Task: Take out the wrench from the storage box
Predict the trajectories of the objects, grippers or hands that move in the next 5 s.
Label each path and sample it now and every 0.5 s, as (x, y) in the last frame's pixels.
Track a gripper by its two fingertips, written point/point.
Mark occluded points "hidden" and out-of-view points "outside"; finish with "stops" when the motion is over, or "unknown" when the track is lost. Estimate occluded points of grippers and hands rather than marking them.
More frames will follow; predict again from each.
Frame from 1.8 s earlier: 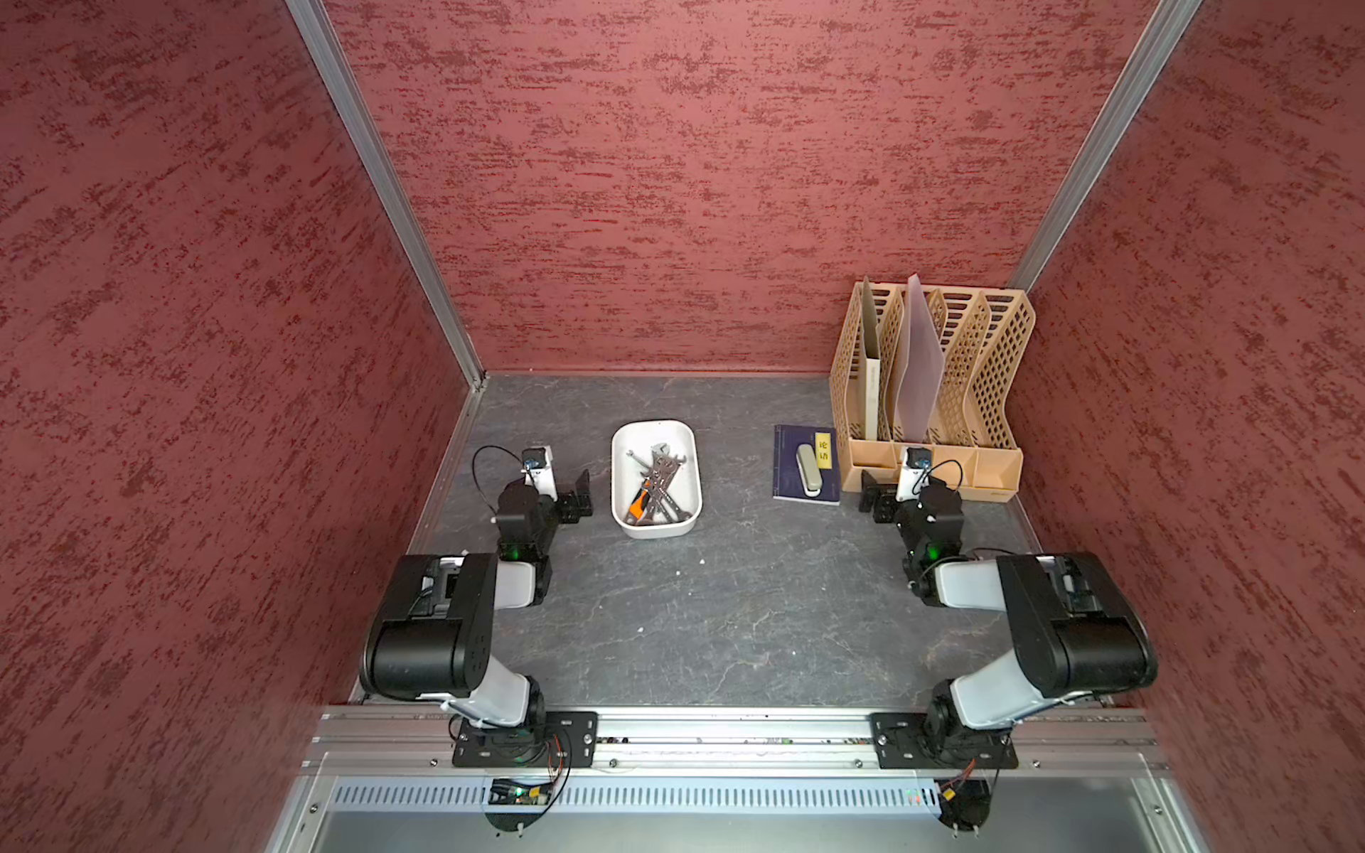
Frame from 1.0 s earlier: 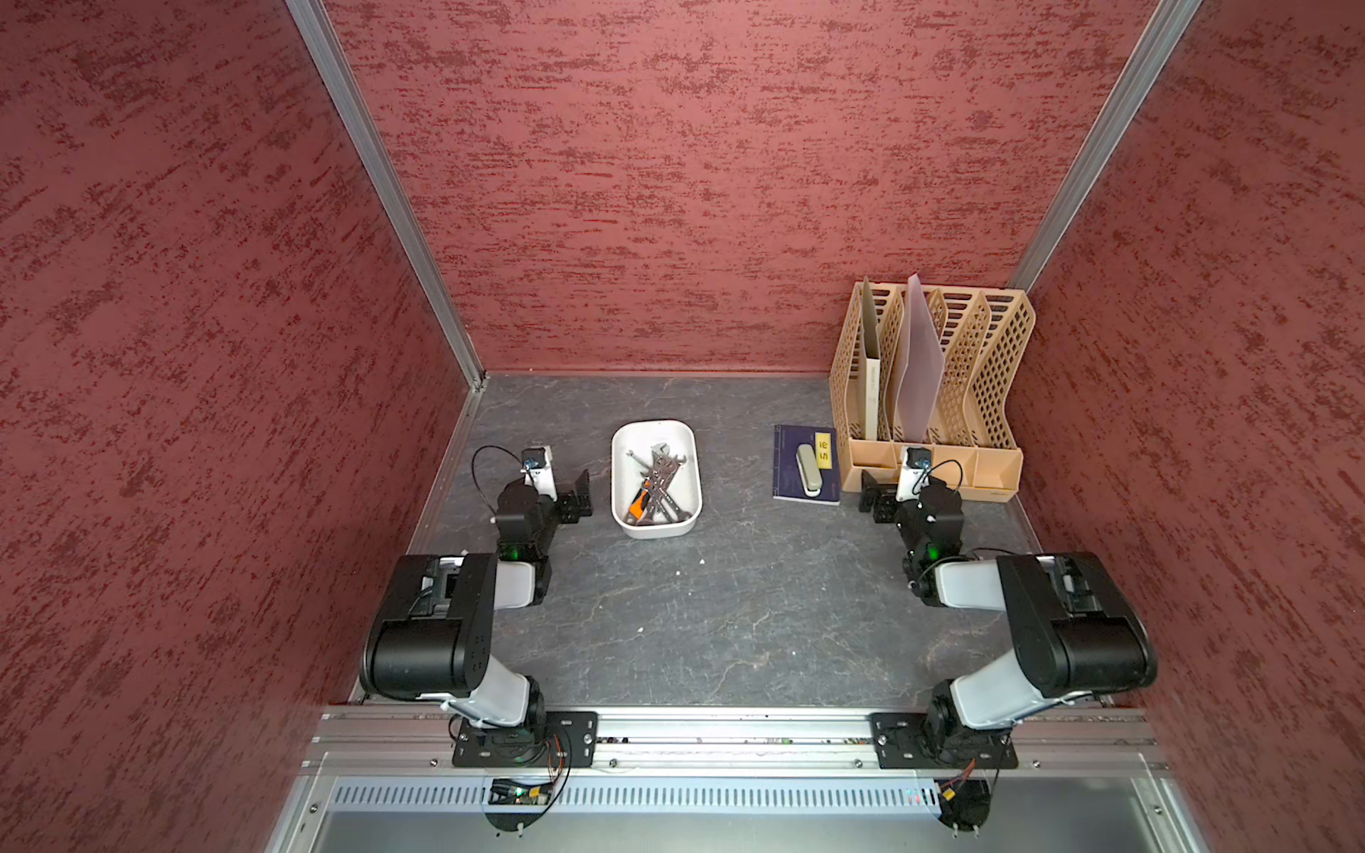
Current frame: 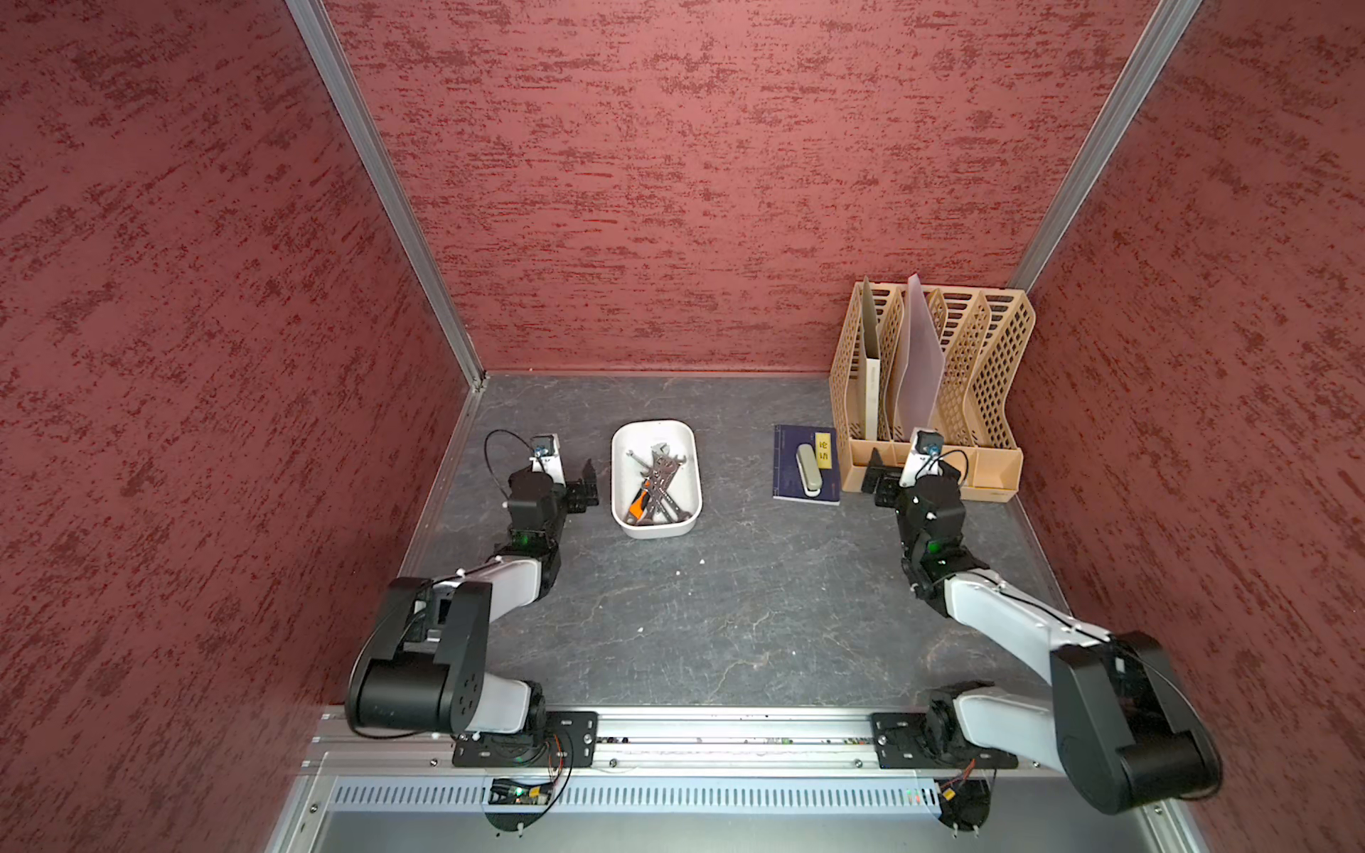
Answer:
white storage box: (655, 478) (659, 478) (663, 478) (671, 479) (684, 481) (697, 483) stops
long silver wrench: (659, 486) (664, 486) (669, 486) (677, 487) (690, 490) (703, 494) stops
medium silver wrench: (663, 497) (667, 497) (672, 497) (679, 498) (691, 500) (703, 502) stops
small silver wrench: (648, 465) (653, 464) (658, 463) (667, 463) (680, 464) (694, 465) (700, 465) hidden hidden hidden hidden
orange-handled adjustable wrench: (646, 486) (650, 486) (654, 486) (662, 487) (675, 489) (688, 492) stops
gray metal wrench: (661, 490) (664, 490) (668, 490) (675, 491) (689, 494) (703, 496) stops
robot's left gripper: (538, 464)/(590, 462) (563, 429)/(611, 414) (618, 489)/(654, 465) (637, 490)/(674, 468) (657, 490)/(695, 470) (665, 492)/(702, 472) (639, 481)/(677, 458) stops
robot's right gripper: (873, 452)/(927, 458) (748, 447)/(796, 437) (674, 488)/(706, 478) (680, 498)/(710, 489) (697, 510)/(730, 501) (709, 513)/(743, 503) (700, 474)/(724, 460) (703, 496)/(717, 485) stops

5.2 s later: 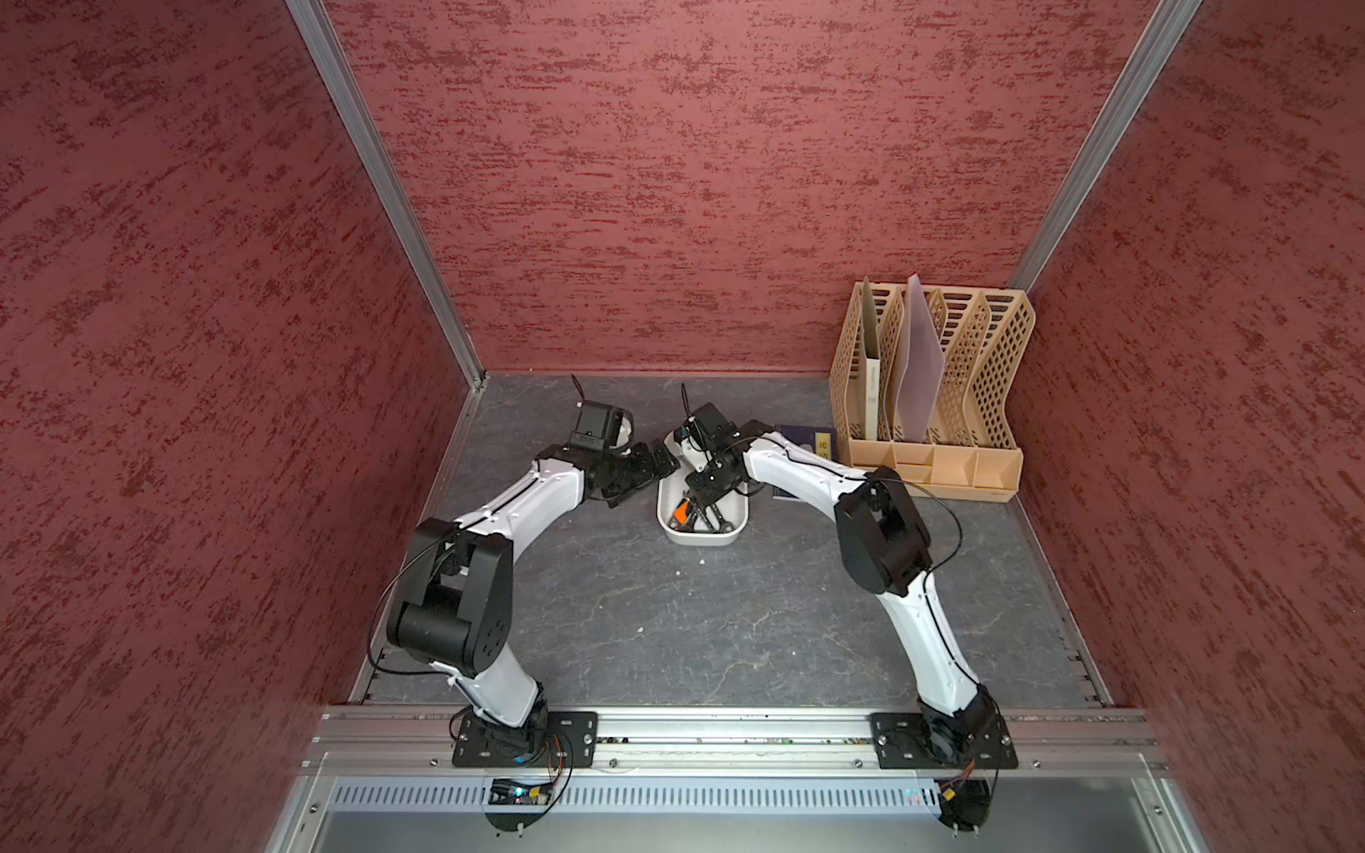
long silver wrench: (708, 495) (708, 495) (708, 495) (708, 495) (708, 495) (708, 495) (708, 495) (706, 492) (703, 488) (715, 494) (750, 514)
robot's right gripper: (697, 497)/(706, 491) (701, 494)/(704, 492) (697, 483)/(697, 483) (703, 496)/(714, 489) (705, 503)/(716, 496) (702, 505)/(709, 500) (703, 502)/(707, 500) (700, 493)/(701, 493) (699, 490)/(699, 490) (695, 463)/(695, 463) (731, 477)/(731, 477)

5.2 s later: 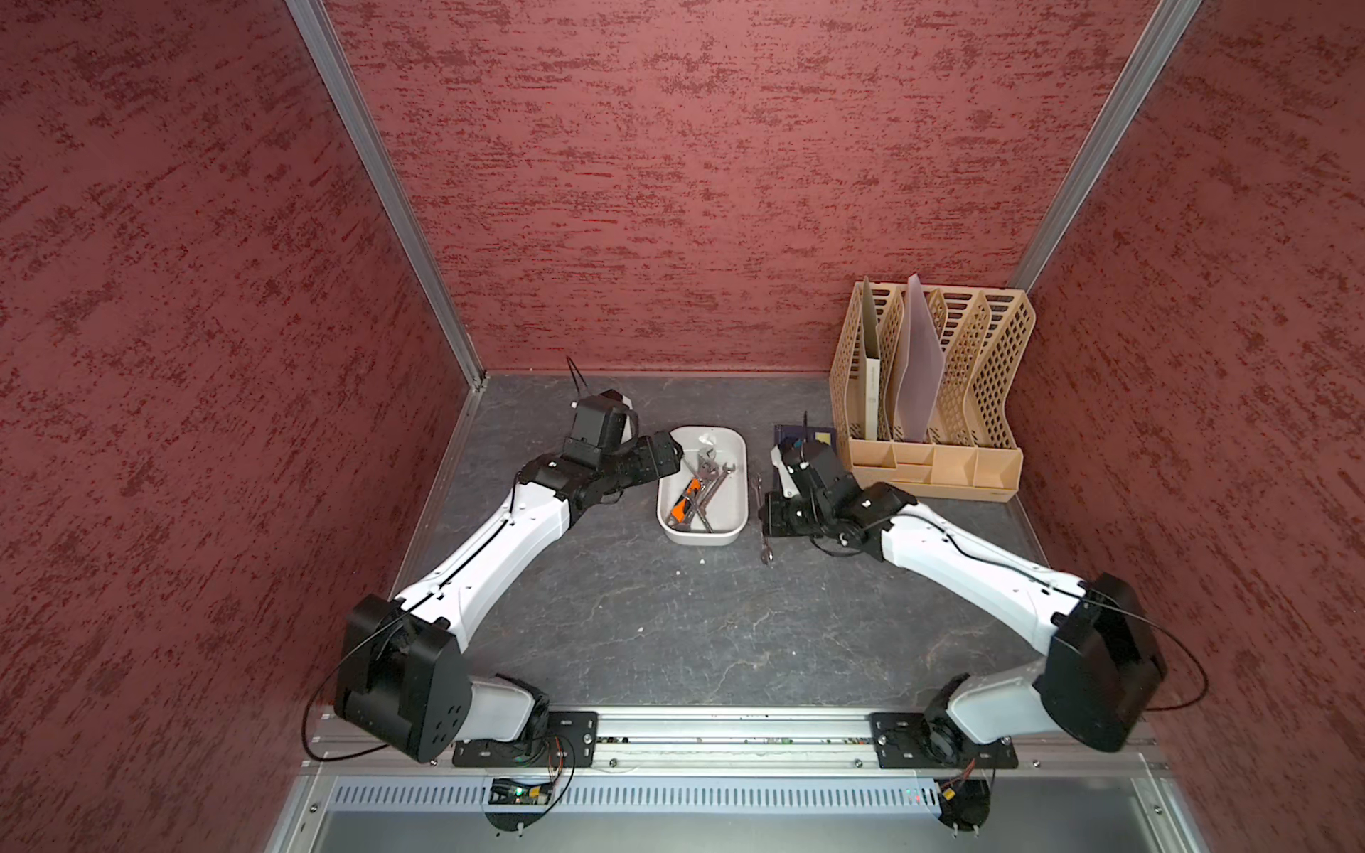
long silver wrench: (764, 522) (752, 569) (743, 606) stops
robot's right gripper: (758, 517)/(758, 517) (751, 599)/(751, 599) (743, 604)/(747, 604) (748, 612)/(761, 614) (707, 532)/(725, 529) (693, 511)/(712, 505) (690, 516)/(706, 509) (695, 516)/(707, 512) (700, 512)/(703, 511) stops

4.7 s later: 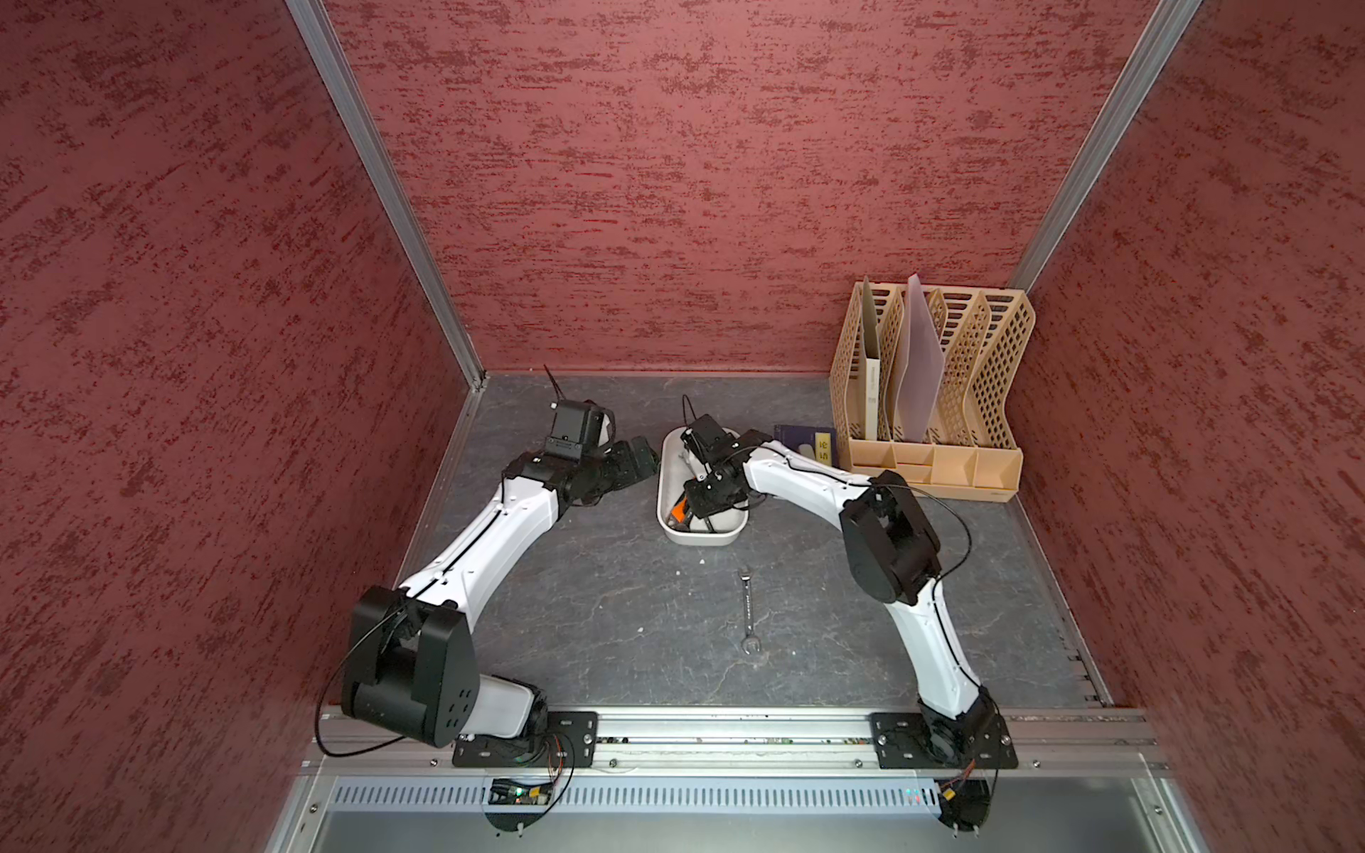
medium silver wrench: (702, 501) (704, 502) (707, 503) (708, 503) (710, 503) (712, 503) (712, 502) (711, 489) (710, 476) (751, 498) (782, 580)
robot's right gripper: (699, 509)/(702, 508) (698, 500)/(701, 499) (694, 481)/(700, 479) (701, 508)/(715, 502) (706, 510)/(716, 506) (709, 504)/(713, 503) (709, 502)/(712, 501) (708, 493)/(711, 492) (705, 474)/(709, 473) (742, 473)/(746, 473) (782, 588)/(786, 588)

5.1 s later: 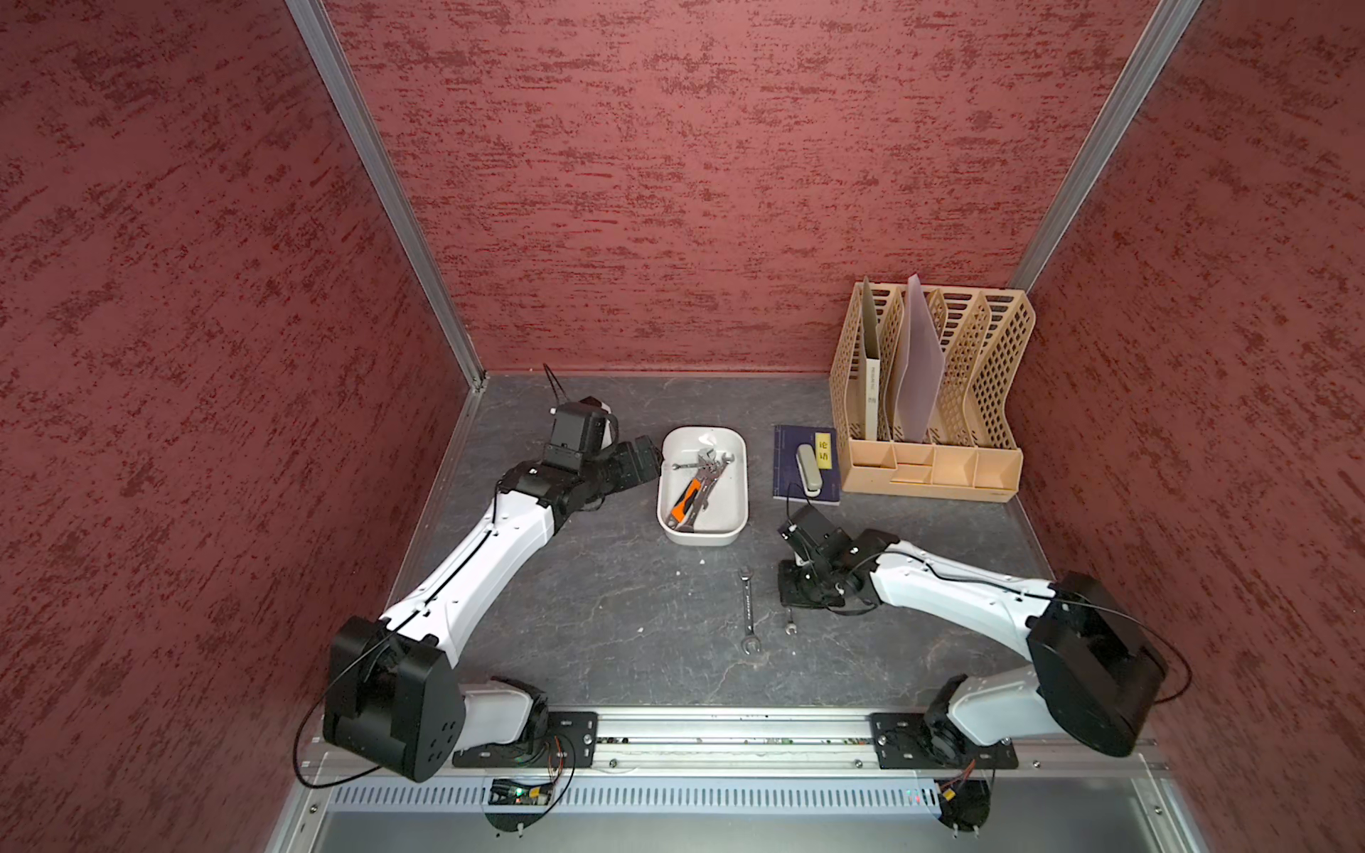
robot's right gripper: (782, 596)/(787, 597) (776, 607)/(781, 607) (740, 548)/(760, 548) (699, 494)/(716, 495) (675, 452)/(687, 443) (685, 472)/(691, 459) (682, 474)/(686, 461) (684, 474)/(690, 459) stops

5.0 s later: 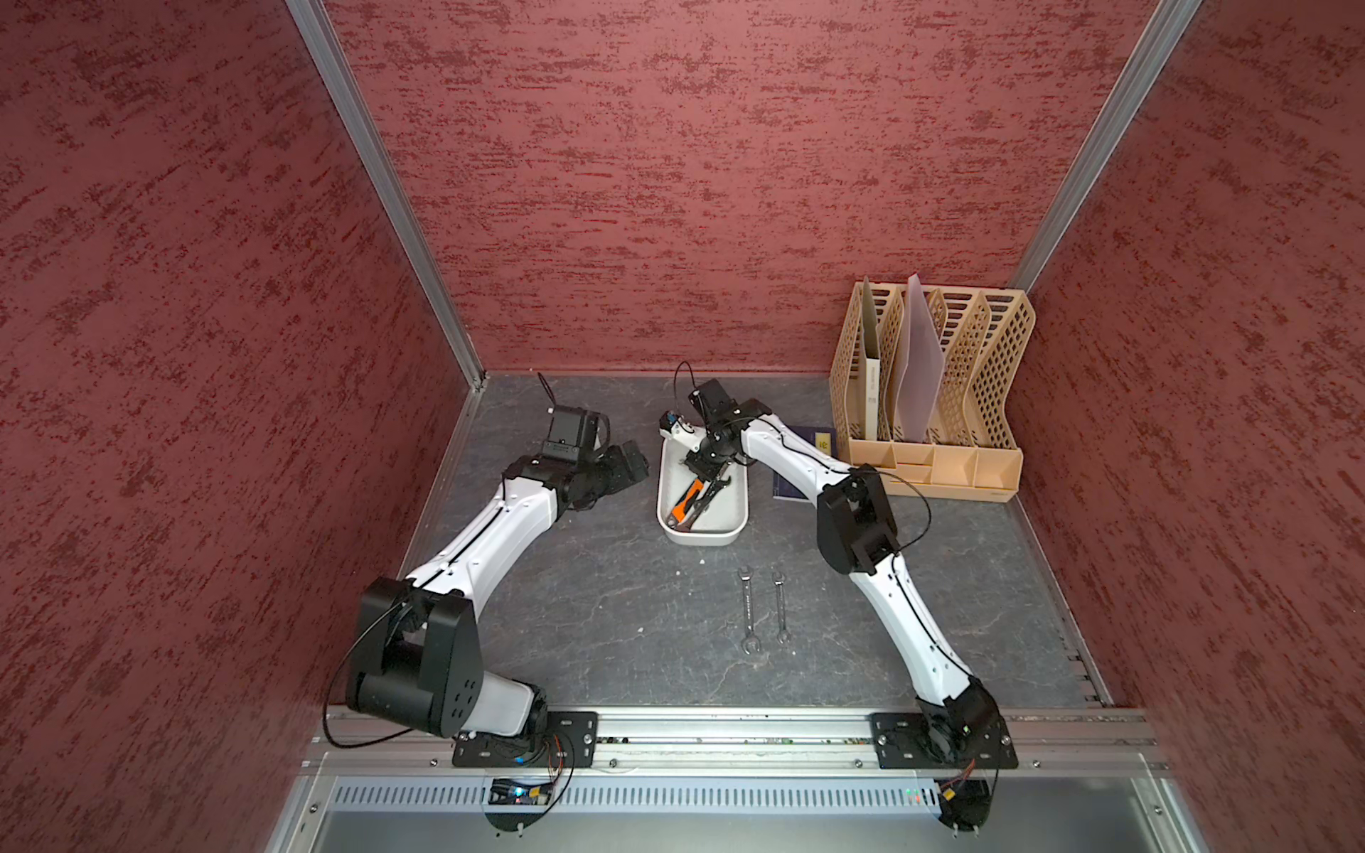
small silver wrench: (708, 473) (712, 471) (736, 495) (781, 570) (801, 599) stops
robot's left gripper: (602, 486)/(646, 464) (601, 479)/(645, 458) (619, 478)/(666, 461) (629, 490)/(677, 476) (630, 492)/(678, 478) (629, 495)/(674, 477) (611, 495)/(654, 473) stops
robot's right gripper: (693, 468)/(694, 466) (690, 455)/(692, 453) (737, 479)/(740, 477) (804, 591)/(808, 590) (803, 596)/(807, 596) (793, 598)/(808, 598) (727, 513)/(748, 514) (698, 501)/(719, 505) (703, 491)/(721, 497) (705, 494)/(719, 499) (705, 486)/(710, 488)

